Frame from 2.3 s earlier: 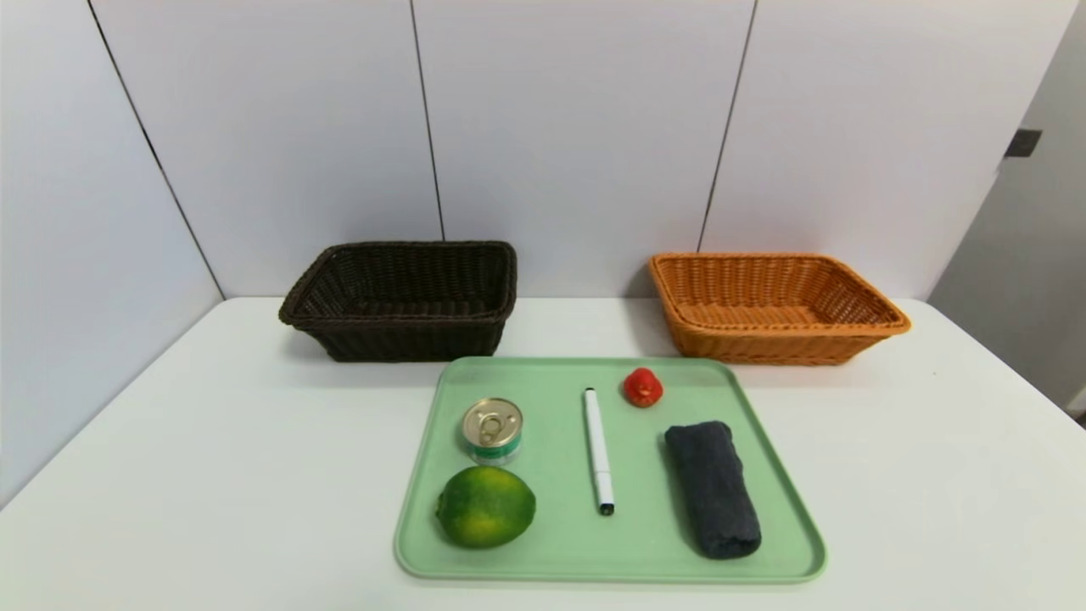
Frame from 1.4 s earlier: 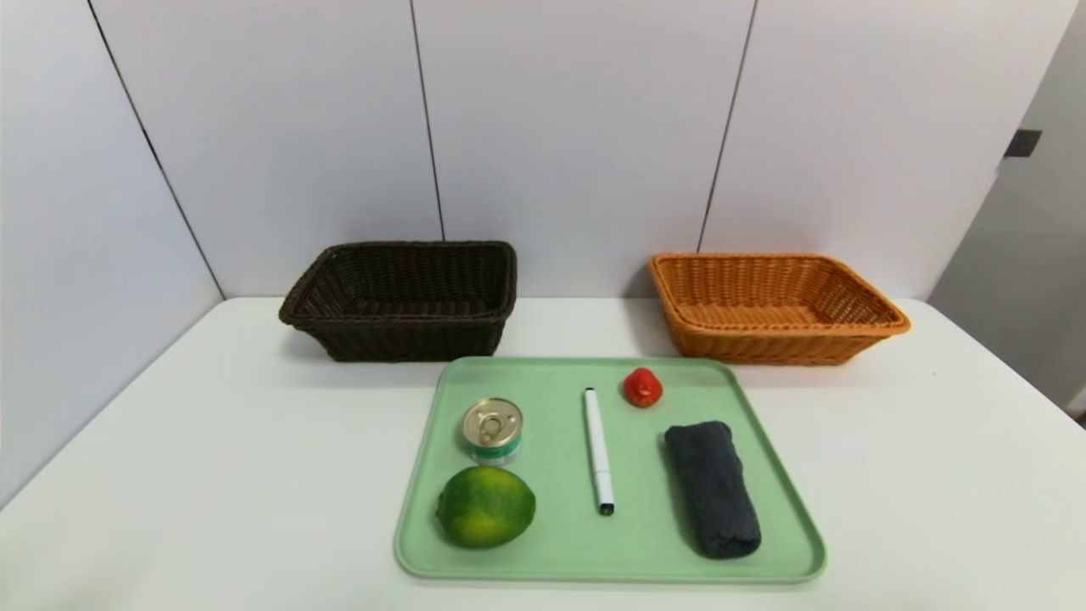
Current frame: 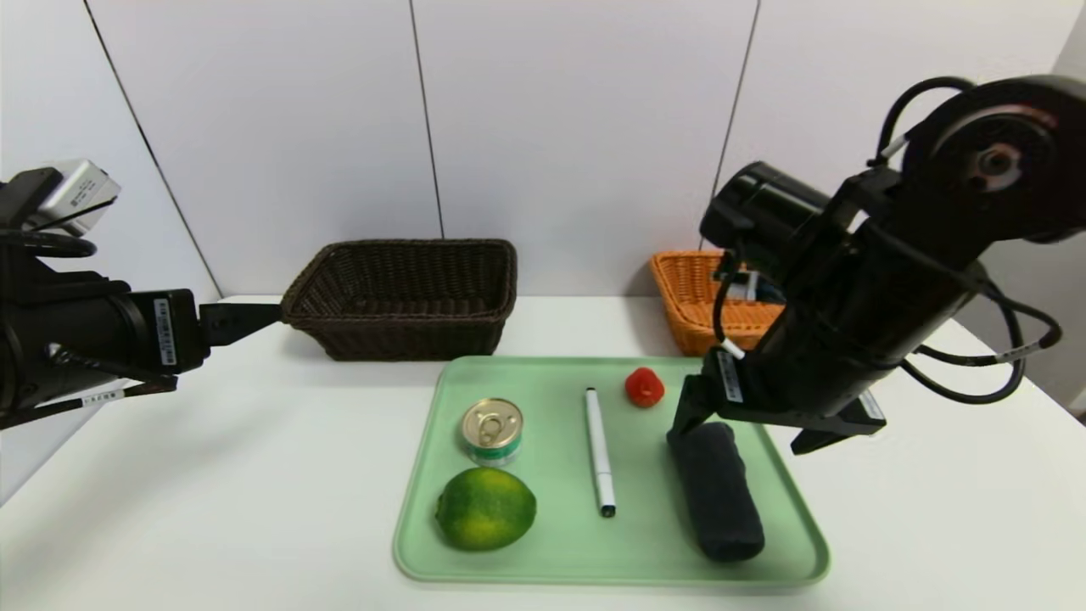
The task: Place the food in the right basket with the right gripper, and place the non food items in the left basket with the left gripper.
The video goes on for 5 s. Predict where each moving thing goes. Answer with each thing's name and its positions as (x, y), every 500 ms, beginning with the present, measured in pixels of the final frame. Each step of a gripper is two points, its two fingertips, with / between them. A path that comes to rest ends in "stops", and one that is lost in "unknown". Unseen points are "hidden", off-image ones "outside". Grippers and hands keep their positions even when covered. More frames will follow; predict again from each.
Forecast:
rolled dark gray towel: (714, 491) (714, 491) (714, 491) (721, 482) (662, 388) (569, 251) (484, 167) (471, 212) (469, 250) (473, 280) (474, 285)
robot's left gripper: (181, 315)/(276, 309) (189, 320)/(282, 309) (192, 325)/(284, 313) (197, 325)/(289, 314) (200, 316)/(291, 305) (191, 325)/(285, 315) (196, 359)/(290, 353) (186, 385)/(282, 382) (176, 390)/(273, 387) (167, 400)/(265, 397) (164, 395)/(262, 392)
robot's right gripper: (690, 424)/(798, 432) (674, 457)/(774, 459) (677, 468)/(757, 469) (710, 461)/(720, 461) (709, 390)/(721, 391) (580, 163)/(589, 168) (481, 138)/(490, 139) (467, 207)/(475, 206) (460, 223)/(477, 222) (444, 227)/(493, 223) (436, 194)/(502, 192)

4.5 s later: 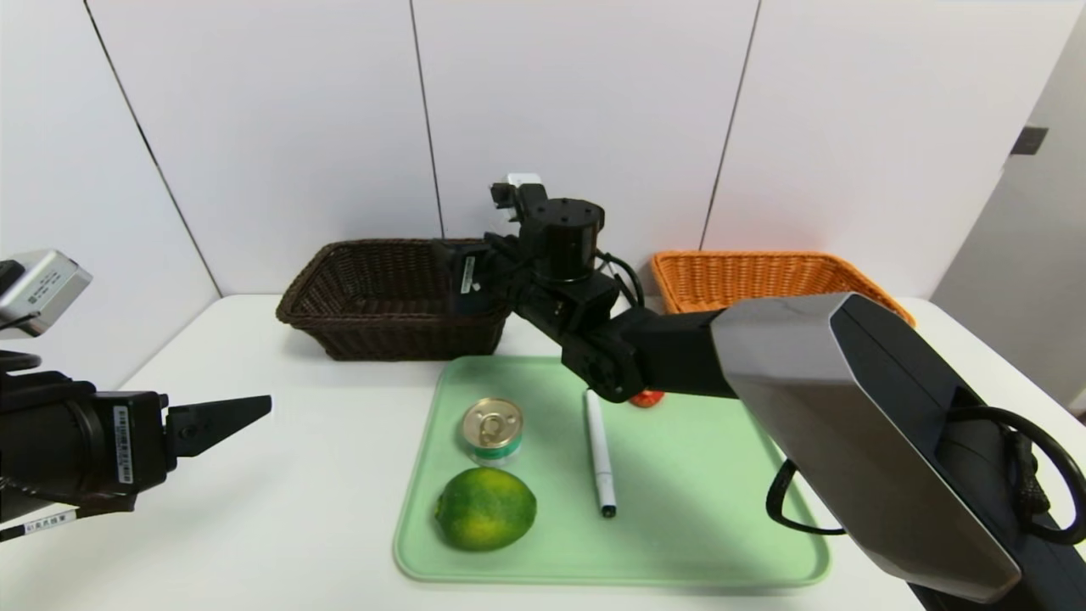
robot's left gripper: (167, 399)/(265, 397) (163, 395)/(261, 392) (160, 391)/(258, 388) (156, 395)/(254, 391) (148, 395)/(247, 392) (141, 395)/(241, 391) (143, 403)/(242, 400) (144, 404)/(242, 401) (149, 405)/(247, 403) stops
robot's right gripper: (443, 227)/(493, 222) (436, 188)/(503, 187) (456, 203)/(543, 225) (488, 342)/(589, 405) (459, 392)/(546, 481) (460, 433)/(545, 522) (458, 449)/(537, 539) (458, 444)/(531, 533) stops

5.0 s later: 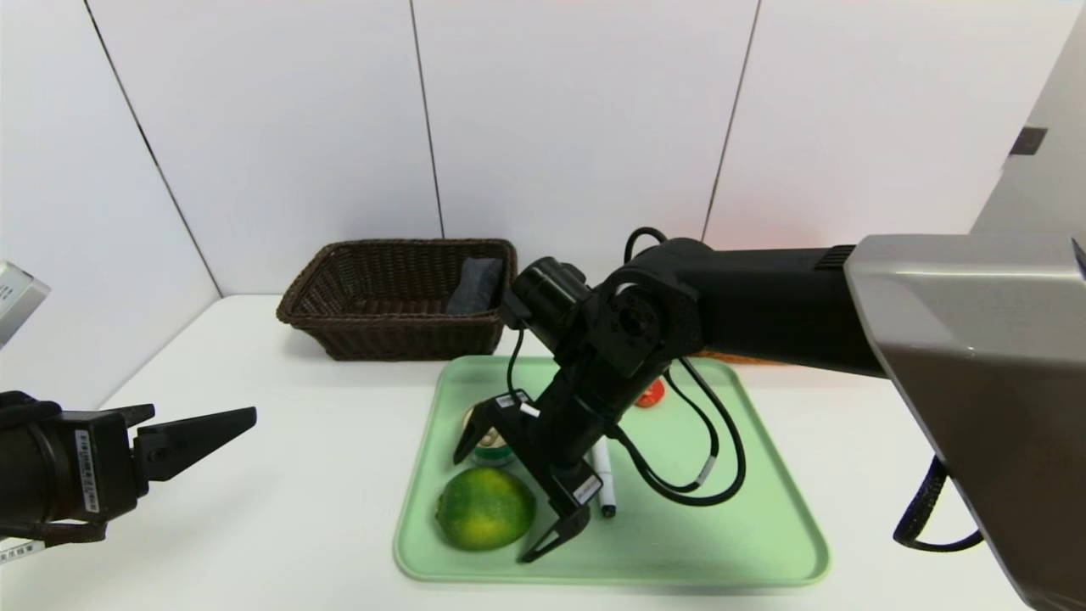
green lime: (485, 507) (472, 497) (459, 487) (449, 478) (453, 477) (457, 475) stops
robot's right gripper: (463, 449)/(528, 534) (474, 466)/(509, 513) (490, 489)/(492, 491) (517, 459)/(519, 461) (525, 439)/(539, 457) (497, 422)/(556, 481) (457, 423)/(547, 445) (417, 465)/(522, 451) (419, 466)/(519, 454) (425, 468)/(521, 455) (410, 462)/(503, 450)

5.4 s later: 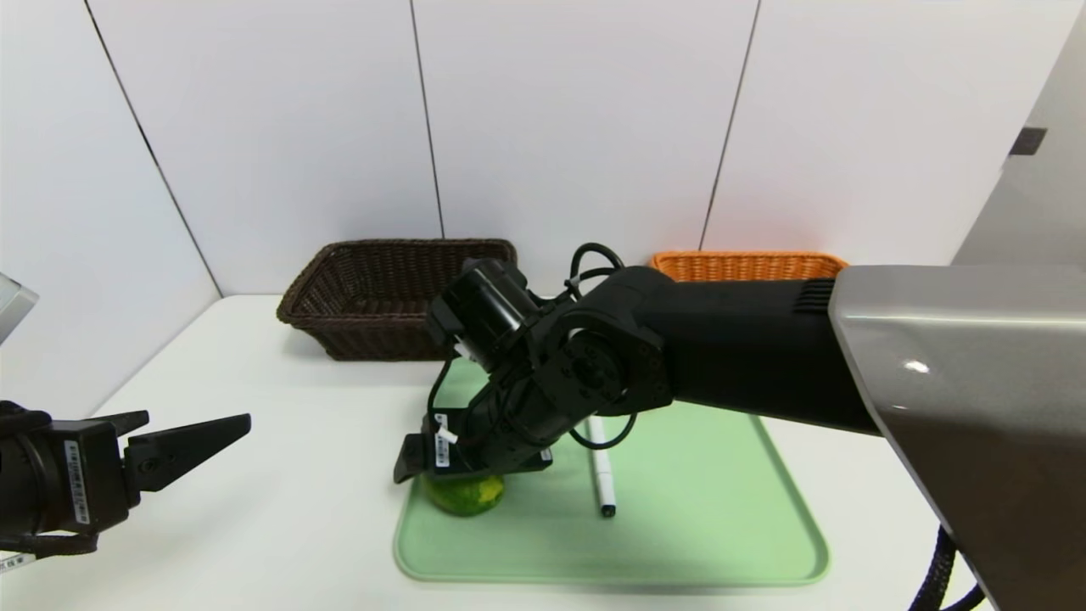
green lime: (462, 474) (463, 473) (464, 472) (465, 472) (465, 470) (468, 465) (466, 466) (465, 472) (447, 453) (544, 281) (715, 223)
robot's right gripper: (405, 463)/(497, 452) (405, 464)/(496, 452) (407, 464)/(496, 447) (407, 465)/(497, 448) (413, 457)/(502, 442) (415, 456)/(503, 442) (418, 457)/(501, 443) (435, 455)/(487, 447) (417, 437)/(473, 435) (495, 234)/(542, 262) (705, 184)/(744, 198)

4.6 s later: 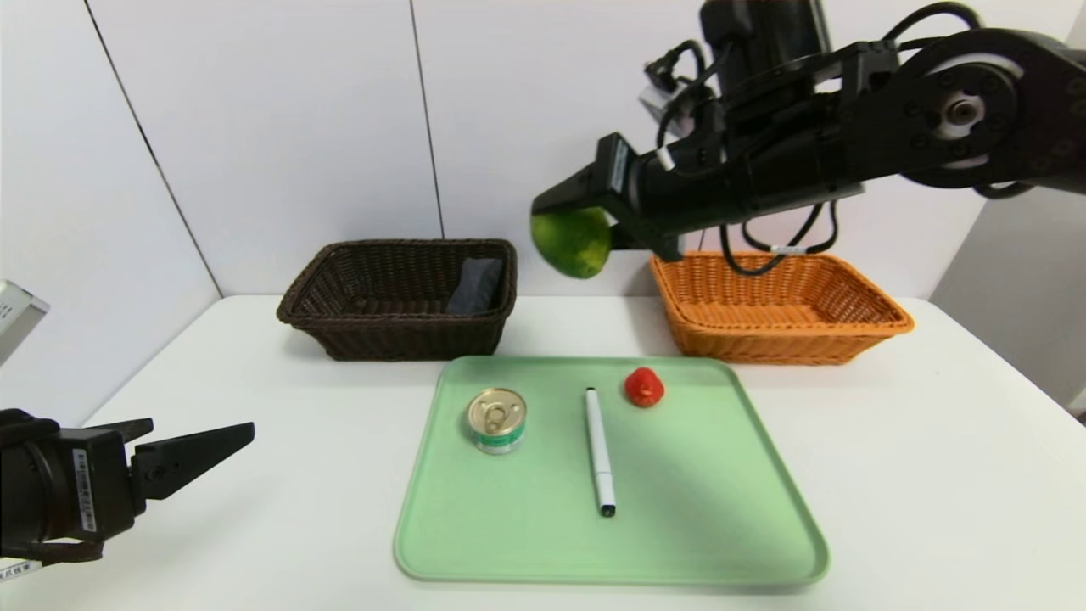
green lime: (572, 236) (739, 224) (746, 270) (751, 291) (754, 296) stops
robot's left gripper: (151, 424)/(248, 424) (153, 421)/(250, 420) (149, 422)/(246, 421) (147, 421)/(244, 420) (147, 421)/(245, 421) (148, 422)/(245, 421) (140, 416)/(237, 416) (128, 420)/(225, 419) (119, 430)/(216, 430) (121, 435)/(217, 436) (121, 440)/(217, 441)
robot's right gripper: (542, 201)/(584, 230) (722, 199)/(762, 210) (736, 255)/(773, 264) (737, 272)/(774, 280) (732, 268)/(784, 278) (710, 214)/(767, 233) (688, 186)/(763, 204) (645, 233)/(732, 246) (556, 334)/(641, 326) (503, 395)/(588, 370) (481, 428)/(563, 390)

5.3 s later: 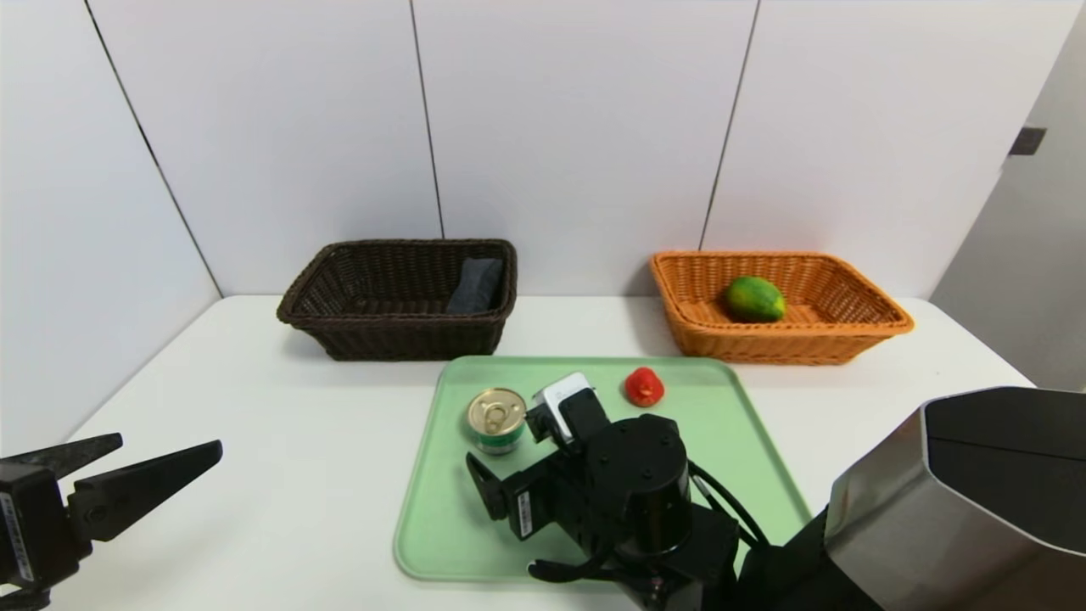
small pull-tab can: (497, 421) (497, 421) (497, 421) (497, 421) (497, 421) (497, 421) (497, 421) (496, 420) (495, 416) (501, 386) (518, 336)
white marker pen: hidden (592, 451) (592, 451) hidden hidden hidden hidden hidden hidden hidden (574, 434)
robot's right gripper: (480, 442)/(558, 402) (468, 437)/(544, 394) (477, 431)/(547, 392) (472, 429)/(541, 390) (466, 421)/(536, 382) (463, 420)/(532, 381) (461, 420)/(531, 380) (460, 421)/(529, 382) (477, 412)/(516, 389) (473, 394)/(514, 371) (524, 282)/(572, 271)

